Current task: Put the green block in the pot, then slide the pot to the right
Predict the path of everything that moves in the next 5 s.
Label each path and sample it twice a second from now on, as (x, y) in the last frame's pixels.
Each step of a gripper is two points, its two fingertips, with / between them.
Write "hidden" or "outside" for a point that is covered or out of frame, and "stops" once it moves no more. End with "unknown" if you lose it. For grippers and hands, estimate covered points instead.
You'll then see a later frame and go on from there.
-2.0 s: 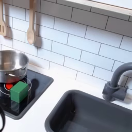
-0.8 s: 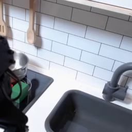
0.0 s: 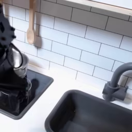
black robot gripper: (0, 103)/(14, 110) (0, 89)/(15, 97) (0, 82)/(19, 90) (2, 80)/(22, 87) (5, 85)/(27, 91) (8, 89)/(30, 95) (6, 91)/(28, 97) (6, 94)/(28, 100) (7, 96)/(27, 102) (11, 98)/(27, 102) (11, 95)/(25, 99)

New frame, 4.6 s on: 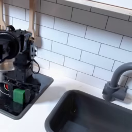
green block: (21, 94) (18, 90) (16, 86) (9, 65) (3, 52) (4, 52) (7, 53) (9, 62) (11, 66) (11, 67) (16, 70)
steel pot: (9, 66) (9, 66) (9, 66) (9, 66) (9, 66) (9, 66) (9, 66) (9, 66) (9, 66) (9, 67) (13, 71)
black robot gripper: (13, 98)/(27, 102) (10, 94)/(25, 98) (7, 90)/(22, 94) (3, 70)/(15, 73) (0, 56)/(10, 59) (0, 55)/(11, 59) (1, 56)/(14, 59) (2, 58)/(17, 61) (0, 61)/(19, 66) (1, 68)/(19, 72) (6, 73)/(25, 76)

